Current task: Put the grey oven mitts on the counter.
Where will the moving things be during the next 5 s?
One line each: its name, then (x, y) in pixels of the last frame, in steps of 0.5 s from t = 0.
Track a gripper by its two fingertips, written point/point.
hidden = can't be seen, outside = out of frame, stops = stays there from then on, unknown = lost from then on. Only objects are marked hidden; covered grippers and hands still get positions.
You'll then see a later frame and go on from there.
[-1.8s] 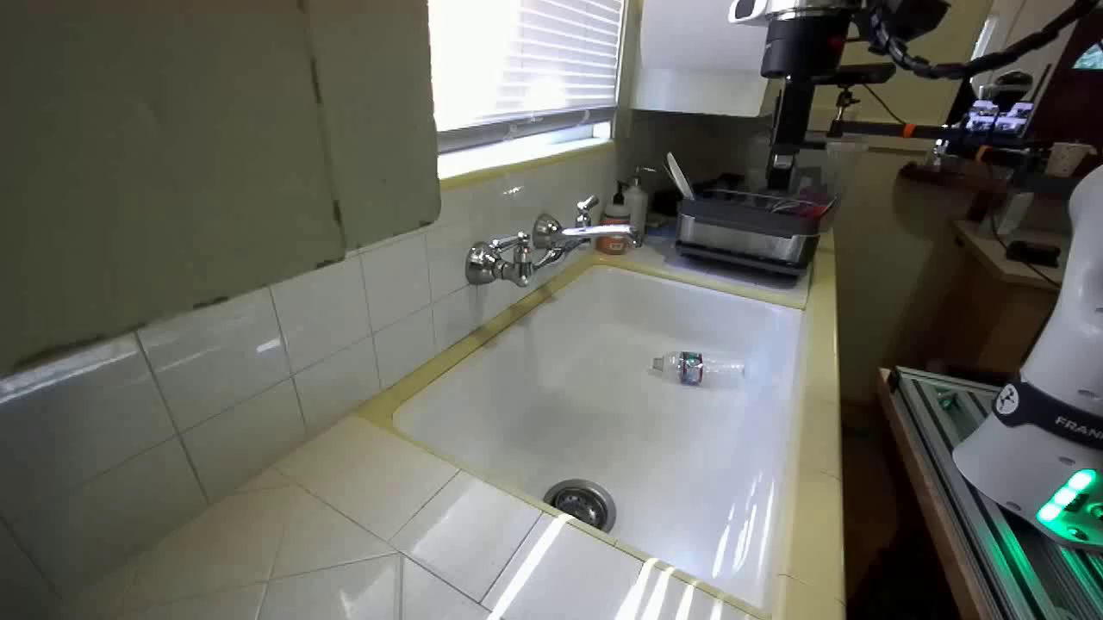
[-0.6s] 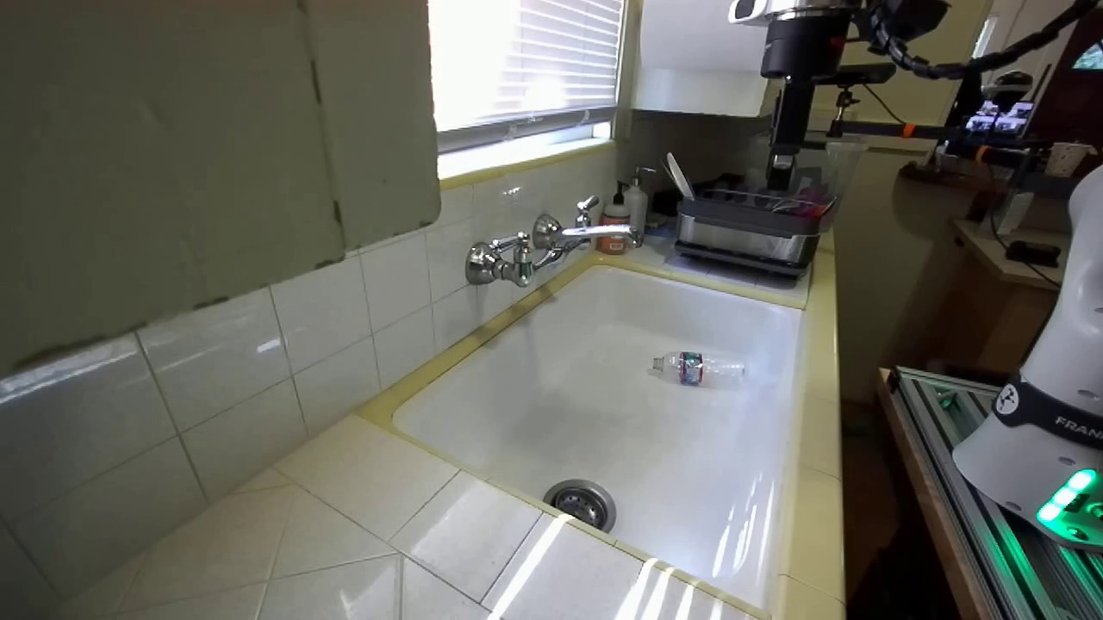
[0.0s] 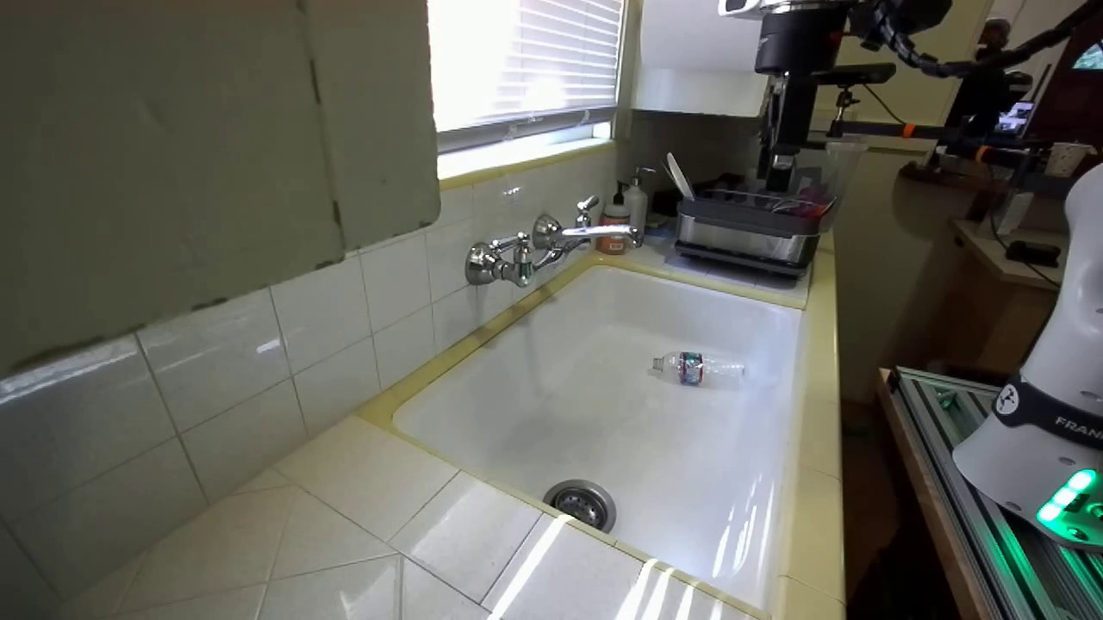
gripper: (763, 179)/(774, 193) (679, 137)/(709, 159) (641, 118)/(665, 142) (597, 68)/(615, 77) outside outside outside outside outside outside outside

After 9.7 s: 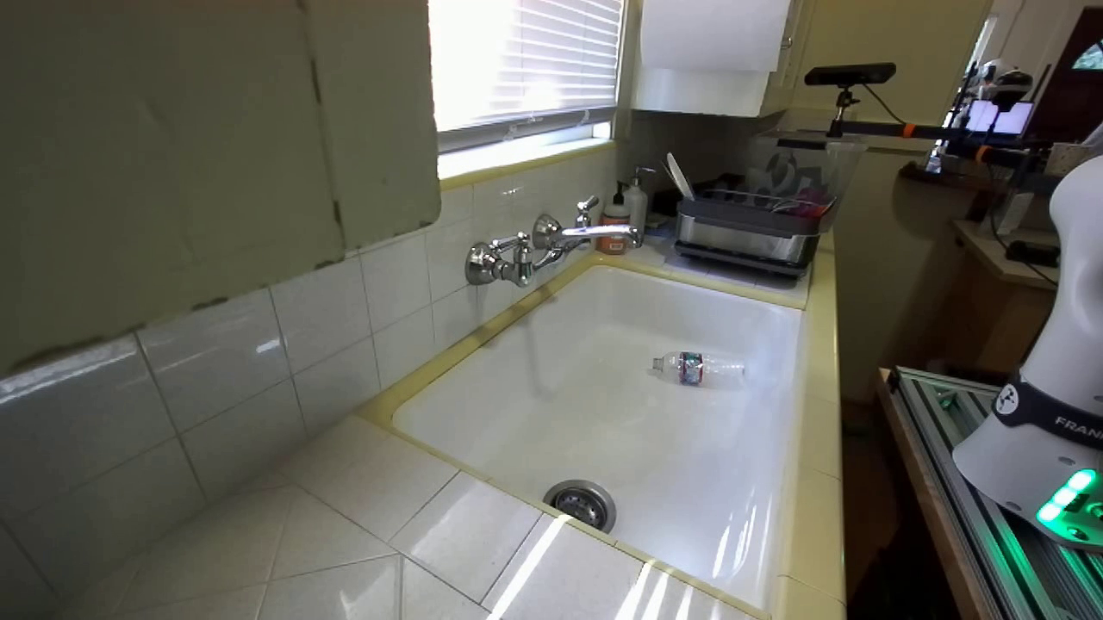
grey quilted oven mitt: hidden hidden hidden hidden hidden hidden hidden hidden (489, 0) (538, 24) (568, 95)
gripper: outside outside outside outside outside outside outside outside outside outside (573, 92)/(584, 95)

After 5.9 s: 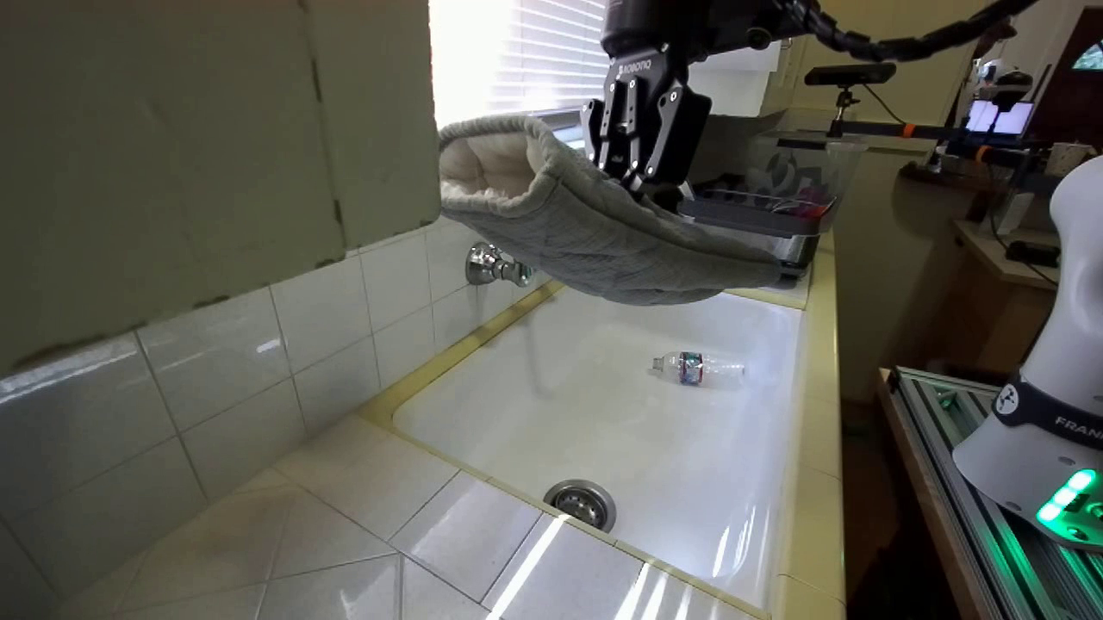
grey quilted oven mitt: (589, 217) (589, 232) (589, 248) (559, 328) (536, 381) (528, 410) (525, 435) (527, 494) (529, 532) stops
gripper: (609, 224)/(617, 226) (609, 224)/(617, 226) (609, 239)/(616, 241) (585, 320)/(587, 325) (563, 358)/(561, 363) (558, 393)/(554, 399) (554, 409)/(550, 416) (558, 401)/(543, 422) (557, 371)/(523, 411) (546, 352)/(508, 386) (546, 300)/(517, 324)

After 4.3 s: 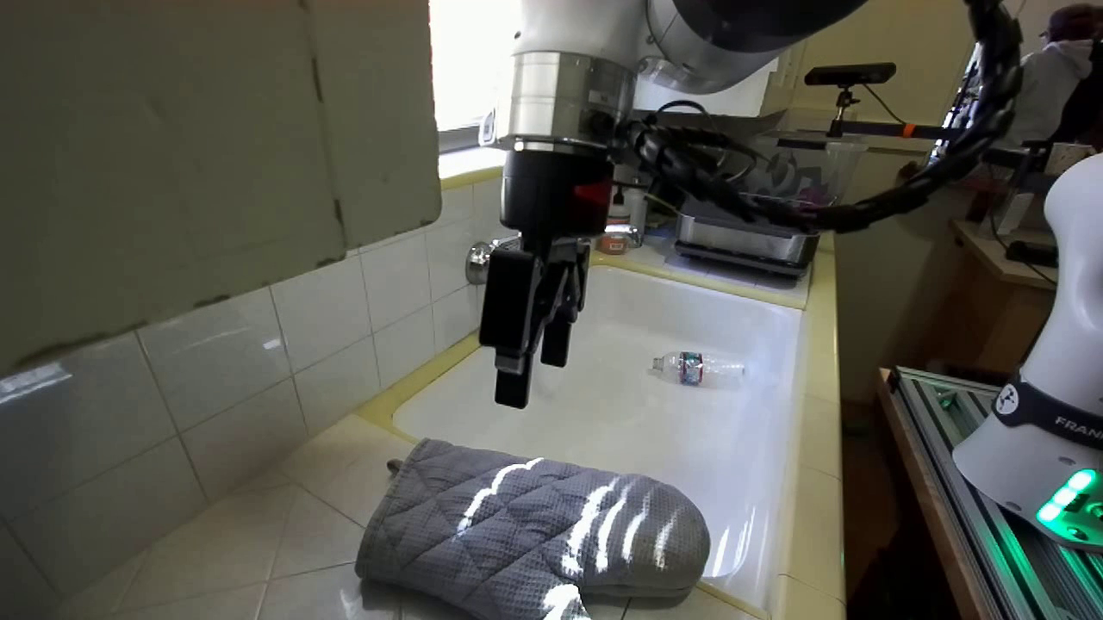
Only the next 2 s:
gripper: (552, 364)/(515, 402) (540, 328)/(504, 358) (574, 261)/(554, 277) (625, 191)/(622, 201) (636, 138)/(639, 141)

